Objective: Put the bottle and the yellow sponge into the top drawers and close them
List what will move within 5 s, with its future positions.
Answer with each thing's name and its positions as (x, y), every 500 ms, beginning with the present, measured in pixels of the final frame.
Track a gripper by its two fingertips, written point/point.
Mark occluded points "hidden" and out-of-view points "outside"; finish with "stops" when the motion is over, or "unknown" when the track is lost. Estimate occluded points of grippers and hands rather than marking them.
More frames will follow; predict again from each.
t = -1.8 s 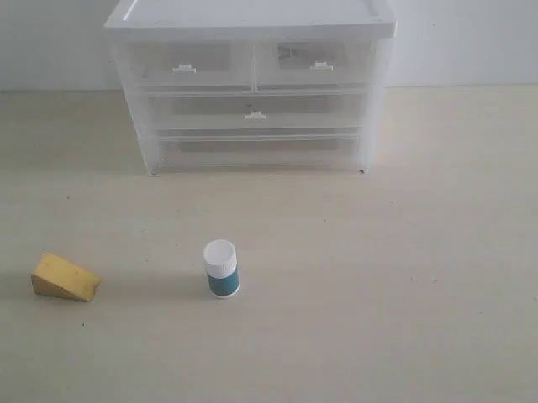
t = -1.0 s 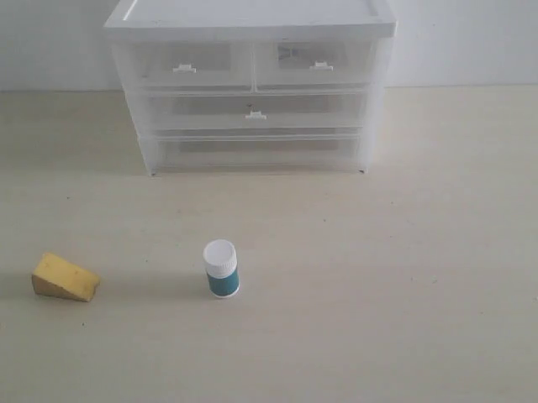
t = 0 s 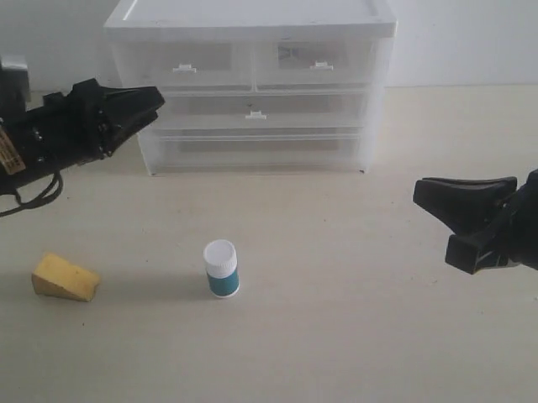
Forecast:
small clear plastic drawer: (187, 65) (187, 65) (185, 74) (182, 87) (179, 105) stops
left gripper: (161, 97)/(156, 114) (177, 62)/(177, 86) (188, 80)/(188, 95) (198, 106)/(198, 115) (204, 142)/(203, 152) (227, 223)/(227, 235) (184, 210)/(184, 231) outside outside outside outside
right gripper: (414, 196)/(421, 181) (413, 193)/(419, 178) (411, 191)/(418, 176) (409, 190)/(417, 174) (409, 190)/(417, 174) (407, 192)/(414, 176) (334, 219)/(340, 199) (105, 341)/(118, 268) (22, 350)/(21, 303) (10, 339)/(8, 301) (4, 363)/(1, 321)

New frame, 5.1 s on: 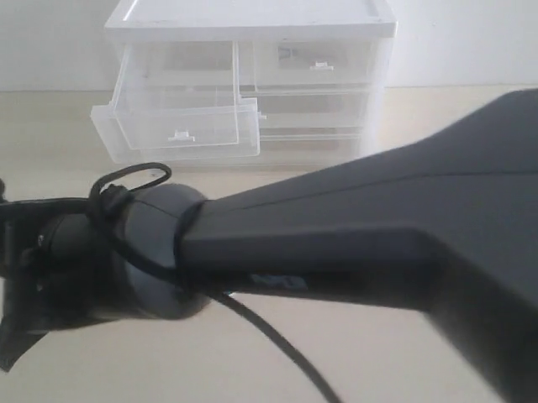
yellow wedge sponge: hidden hidden (182, 82) (174, 125) hidden hidden hidden (183, 62) stops
small clear plastic drawer: (178, 107) (178, 107) (178, 107) (175, 108) (175, 106) (180, 91) (184, 75) (187, 65) stops
right gripper: (3, 366)/(0, 323) (61, 209)/(77, 165) (118, 72)/(142, 27) (147, 58)/(198, 67) (121, 190)/(128, 182) (167, 137)/(171, 128) (214, 83)/(214, 73) (281, 59)/(282, 48) (352, 107)/(337, 64) (321, 92)/(318, 51) (318, 82)/(319, 72)

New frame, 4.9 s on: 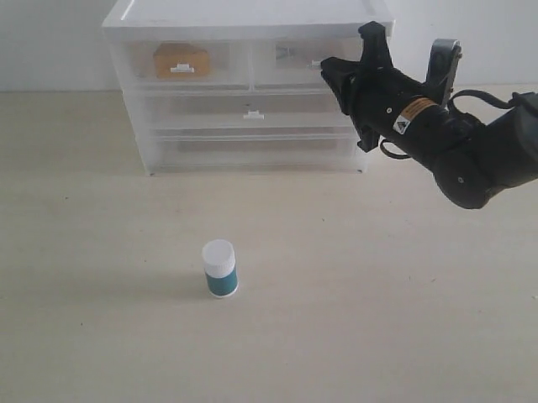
white bottle with teal label: (221, 269) (222, 269) (222, 269) (223, 269) (205, 264) (263, 124) (330, 62) (341, 92) (337, 96) (311, 119) (303, 127)
small clear plastic drawer: (313, 62) (316, 78) (320, 93) (324, 108) stops
right gripper: (323, 72)/(323, 63) (289, 148)/(294, 132) (255, 224)/(265, 201) (221, 301)/(235, 270) (201, 313)/(220, 257) (256, 153)/(282, 116) (307, 65)/(307, 43) (336, 35)/(299, 5) (312, 81)/(299, 63) (290, 84)/(287, 70) (318, 149)/(318, 116)

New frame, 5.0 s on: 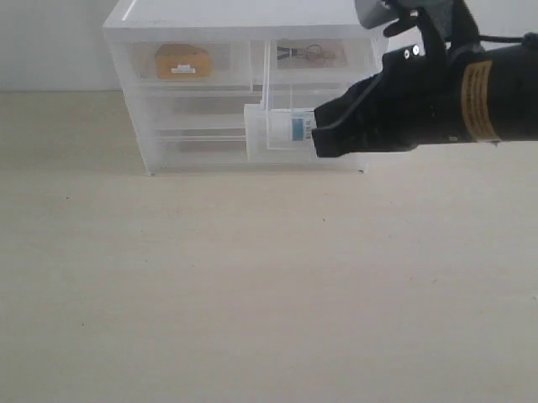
white bottle with teal label: (303, 127) (308, 113) (304, 83) (302, 59) stops
small clear plastic drawer: (324, 108) (328, 98) (320, 79) (314, 63) stops
right gripper: (318, 149)/(318, 116) (315, 141)/(312, 128) (296, 105)/(293, 93) (280, 76)/(277, 64) outside (503, 277)/(513, 259) outside outside outside outside outside

